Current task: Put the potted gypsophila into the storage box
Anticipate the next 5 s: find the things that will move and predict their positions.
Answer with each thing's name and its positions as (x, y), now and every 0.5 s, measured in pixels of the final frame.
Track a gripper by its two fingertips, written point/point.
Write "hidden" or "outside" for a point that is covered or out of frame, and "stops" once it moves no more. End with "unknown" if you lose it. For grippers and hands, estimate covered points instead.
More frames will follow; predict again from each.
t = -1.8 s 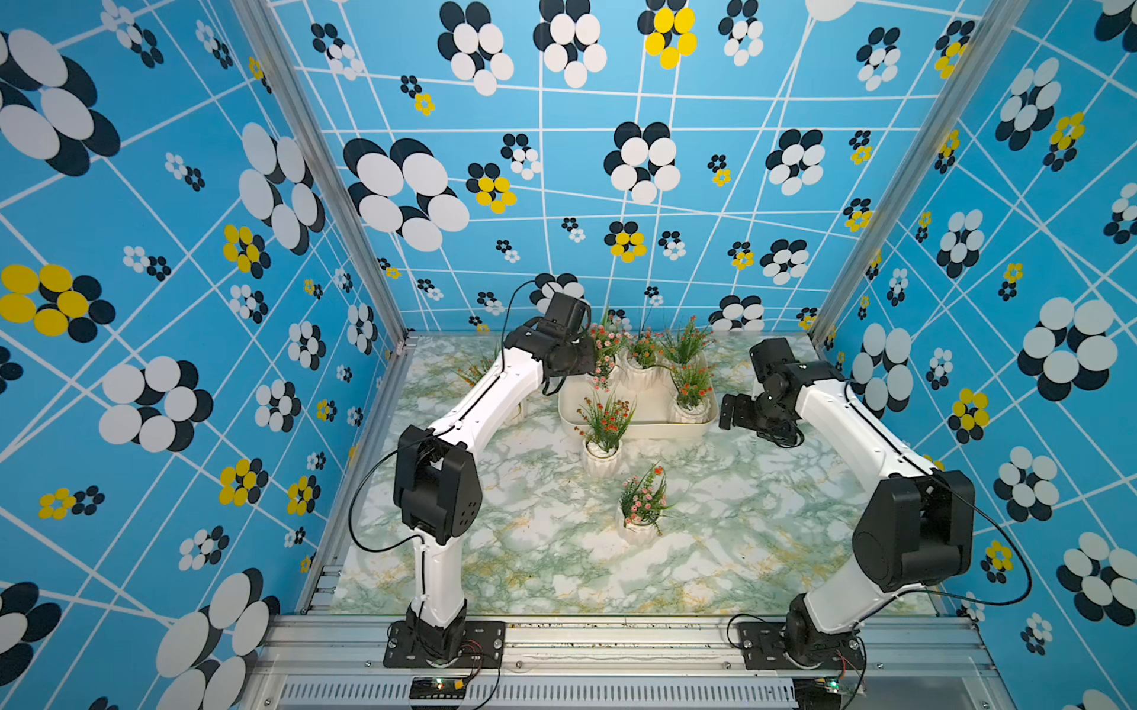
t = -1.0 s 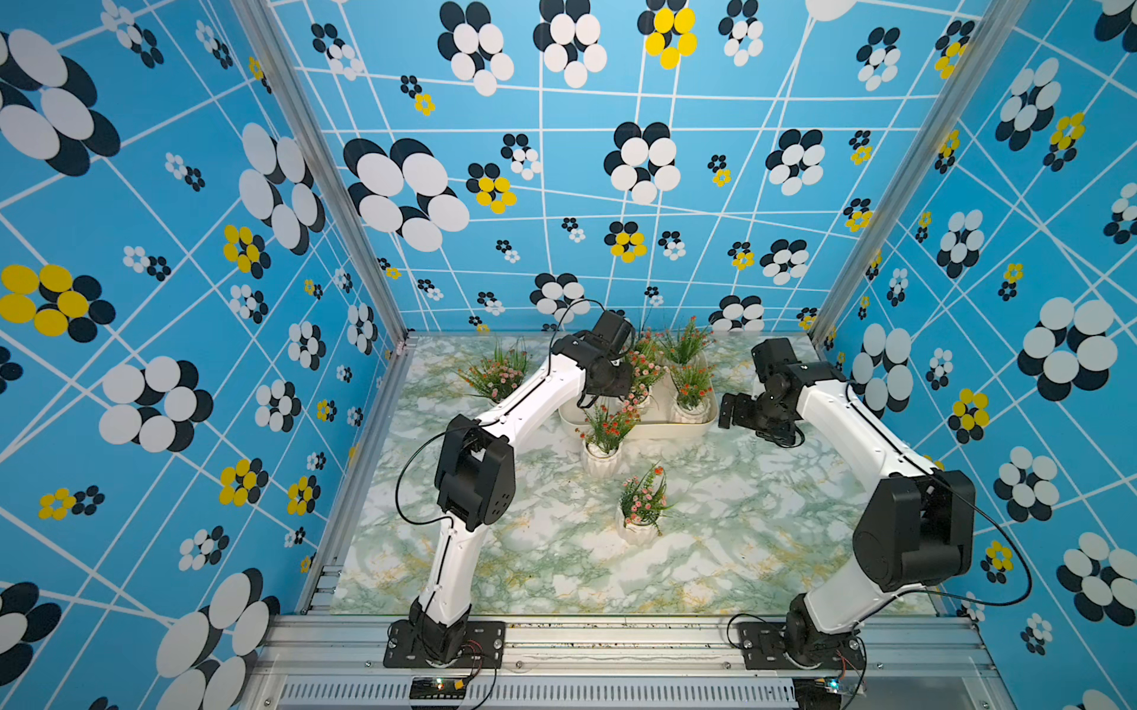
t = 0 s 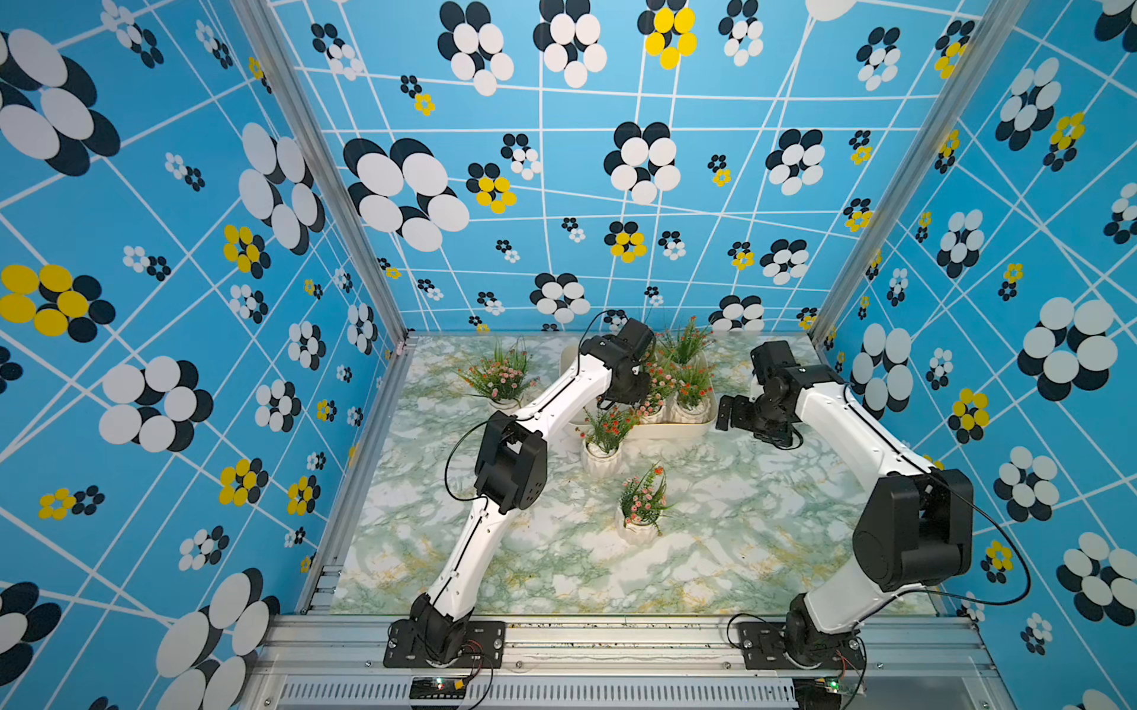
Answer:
potted gypsophila in white pot: (641, 504) (641, 504) (641, 504) (641, 504) (641, 504) (641, 504) (641, 504) (645, 506) (643, 452) (633, 367) (610, 363)
robot's left gripper: (631, 397)/(635, 397) (632, 399)/(639, 400) (629, 394)/(642, 397) (611, 350)/(638, 353) (554, 375)/(598, 372) (509, 406)/(554, 396) (513, 410)/(556, 399) (518, 419)/(560, 408) (513, 421)/(554, 408) (502, 425)/(542, 410) (493, 425)/(533, 409)
robot's right gripper: (718, 426)/(762, 438) (723, 428)/(767, 442) (723, 428)/(767, 442) (729, 449)/(772, 462) (682, 495)/(723, 501) (655, 501)/(690, 507) (657, 509)/(679, 513) (665, 507)/(670, 508) (665, 480)/(669, 480) (653, 361)/(657, 360) (619, 370)/(622, 370)

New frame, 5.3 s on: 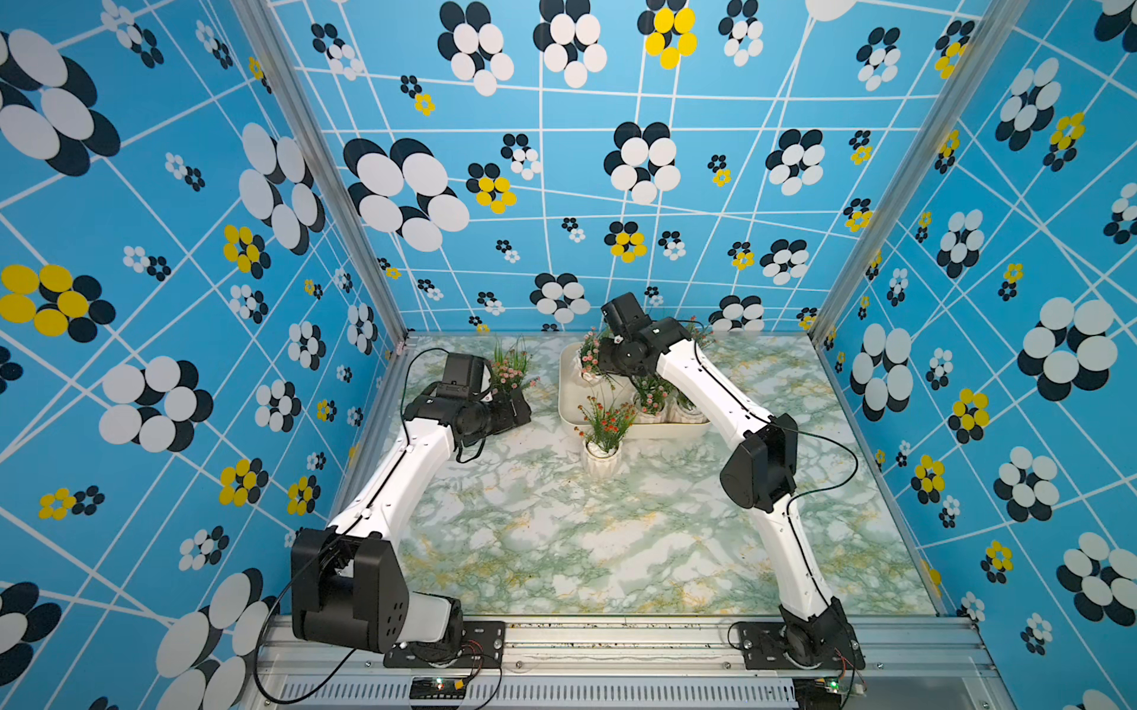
potted gypsophila in white pot: (595, 360) (597, 372) (603, 386) stops
robot's left gripper: (490, 427)/(530, 411) (490, 429)/(530, 412) (491, 431)/(531, 414) (492, 432)/(531, 414) (492, 432)/(531, 414) (492, 432)/(531, 414) (492, 432)/(531, 414) (513, 452)/(556, 442) (549, 467)/(591, 459) (558, 458)/(596, 449) (562, 455)/(591, 448)
robot's right gripper: (609, 363)/(612, 364) (612, 375)/(615, 375) (619, 391)/(622, 391) (625, 399)/(628, 399) (625, 402)/(628, 402) (620, 397)/(627, 397) (619, 394)/(629, 394) (626, 352)/(660, 353) (705, 395)/(748, 405) (731, 426)/(774, 441) (728, 423)/(769, 437)

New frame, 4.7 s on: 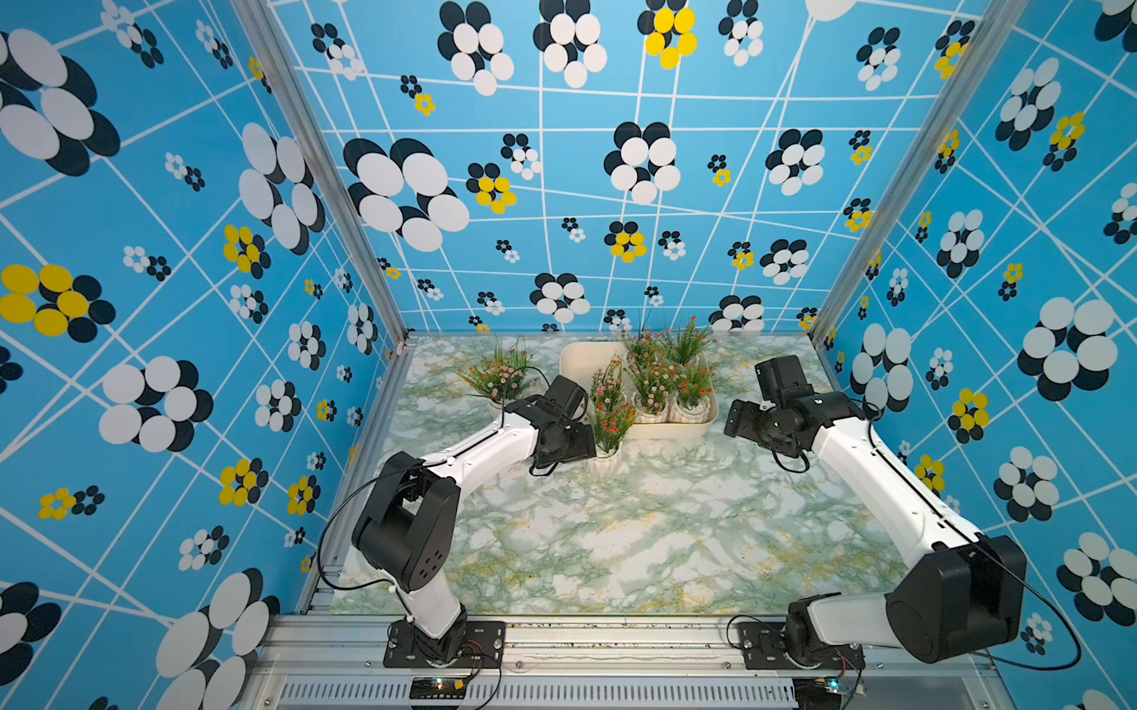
potted gypsophila in white pot: (606, 435) (606, 435) (606, 435) (606, 435) (603, 438) (601, 441) (597, 446) (587, 445) (573, 436) (557, 420) (551, 369)
robot's left gripper: (558, 458)/(592, 450) (565, 452)/(590, 447) (574, 450)/(587, 447) (576, 449)/(586, 447) (579, 448)/(584, 448) (578, 449)/(582, 449) (574, 452)/(578, 452) (565, 451)/(569, 451) (551, 445)/(555, 445) (534, 435)/(538, 434) (524, 373)/(528, 372)

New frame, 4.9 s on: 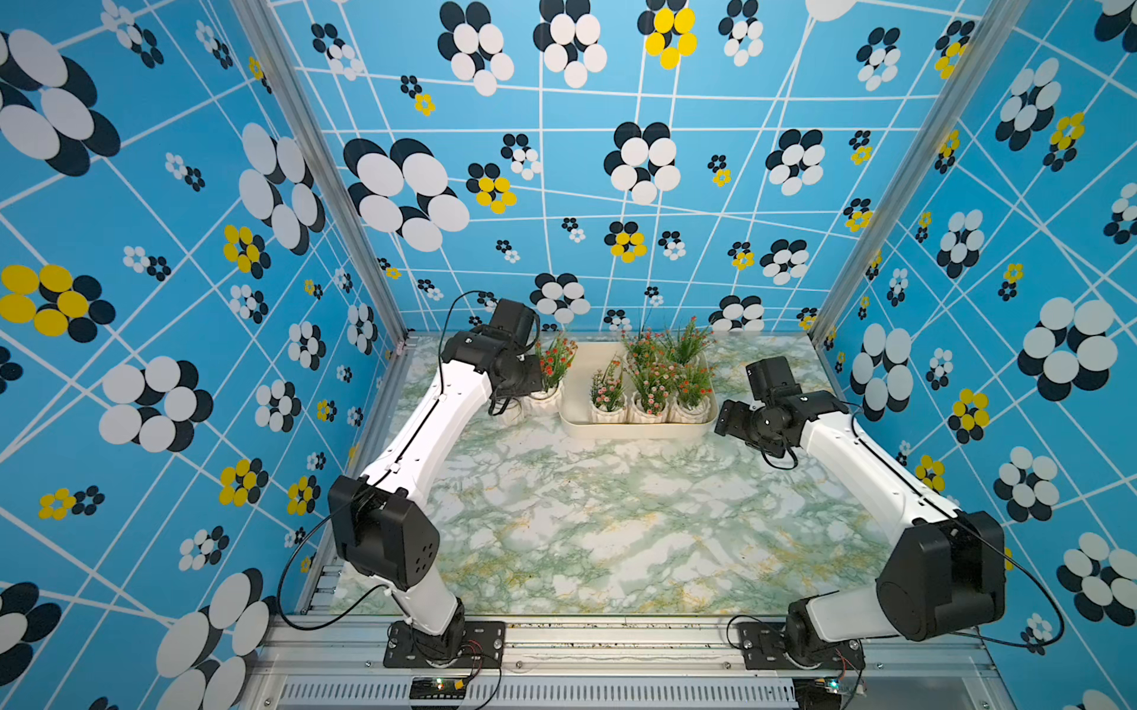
potted gypsophila in white pot: (547, 373) (564, 356) (585, 345) (605, 347) (610, 353) stops
robot's left gripper: (521, 385)/(525, 385) (542, 360)/(545, 359) (564, 352)/(567, 352) (583, 353)/(586, 353) (586, 362)/(590, 362) (588, 363)/(591, 363) (589, 360)/(592, 360) (589, 358)/(593, 358) (590, 348)/(599, 347) (576, 334)/(596, 333) (543, 332)/(577, 329)
robot's right gripper: (719, 426)/(757, 441) (718, 421)/(756, 437) (715, 423)/(753, 437) (715, 424)/(753, 438) (713, 425)/(751, 439) (712, 426)/(750, 441) (710, 429)/(748, 443) (710, 429)/(748, 443) (710, 429)/(748, 443) (709, 428)/(749, 443) (701, 416)/(736, 430)

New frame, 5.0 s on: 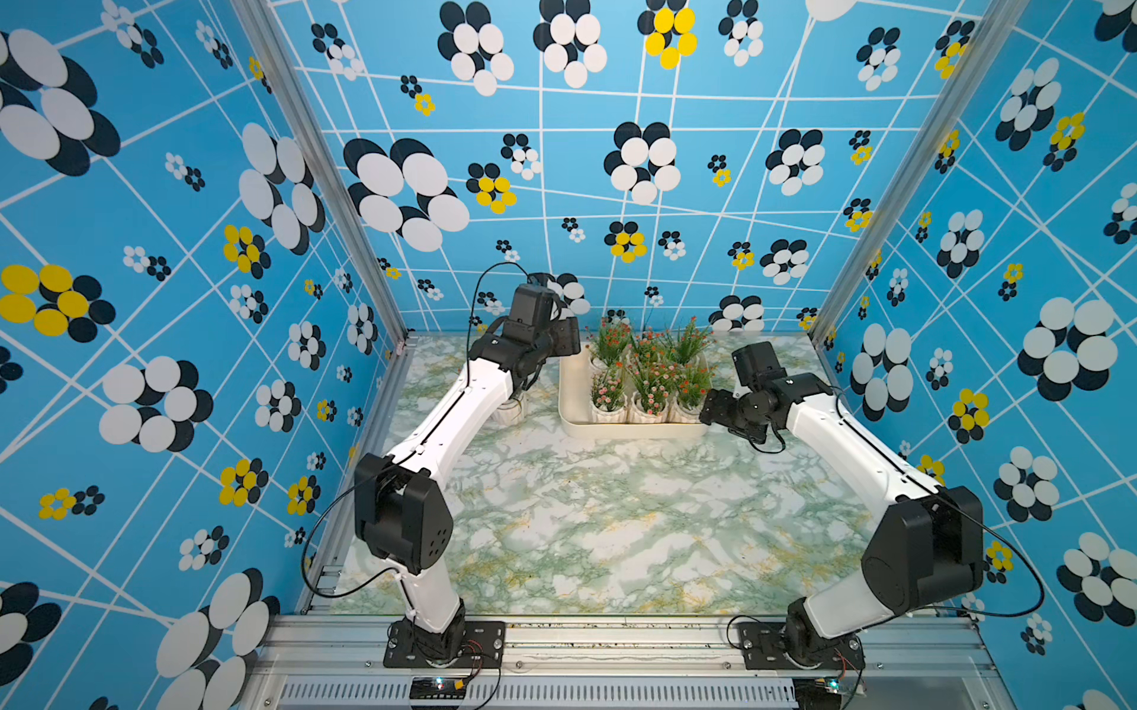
robot's left gripper: (543, 332)/(577, 329) (477, 356)/(521, 342) (428, 416)/(466, 388) (420, 437)/(454, 405) (429, 442)/(460, 409) (435, 443)/(464, 409) (460, 438)/(489, 410) (474, 423)/(501, 400) (481, 412)/(501, 398) (492, 407)/(504, 400) (495, 402)/(501, 398)
robot's right gripper: (701, 416)/(736, 430) (659, 401)/(693, 410) (578, 378)/(611, 382) (533, 391)/(558, 396) (521, 392)/(541, 403) (515, 395)/(530, 406) (530, 397)/(550, 409) (600, 378)/(623, 391) (679, 393)/(705, 408) (700, 407)/(727, 424) (707, 409)/(735, 425)

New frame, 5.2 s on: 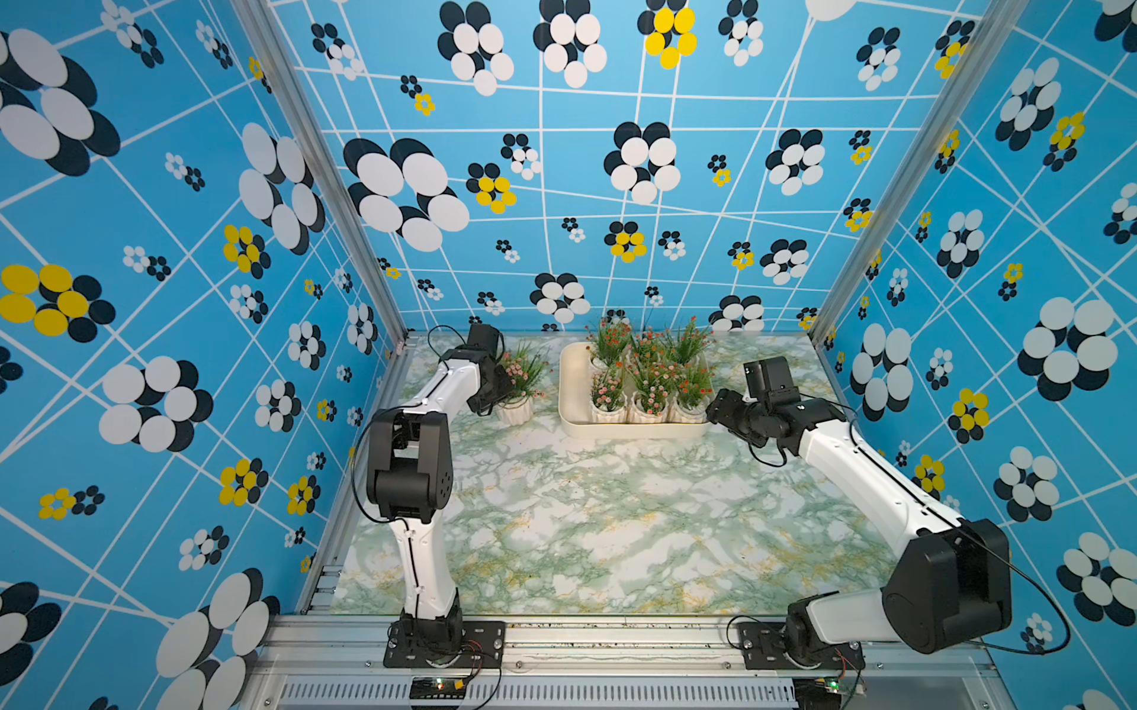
potted gypsophila in white pot: (515, 385) (517, 385) (523, 393) (540, 359) (574, 350) (577, 355) (577, 355) (579, 363) (581, 371) (581, 381) (580, 383)
robot's left gripper: (495, 401)/(501, 398) (496, 399)/(500, 397) (502, 406)/(506, 404) (516, 369)/(520, 368) (552, 359)/(556, 359) (557, 363)/(561, 363) (558, 360)/(563, 360) (564, 363)/(568, 363) (566, 371)/(570, 370) (567, 382)/(571, 382) (563, 384)/(571, 383)

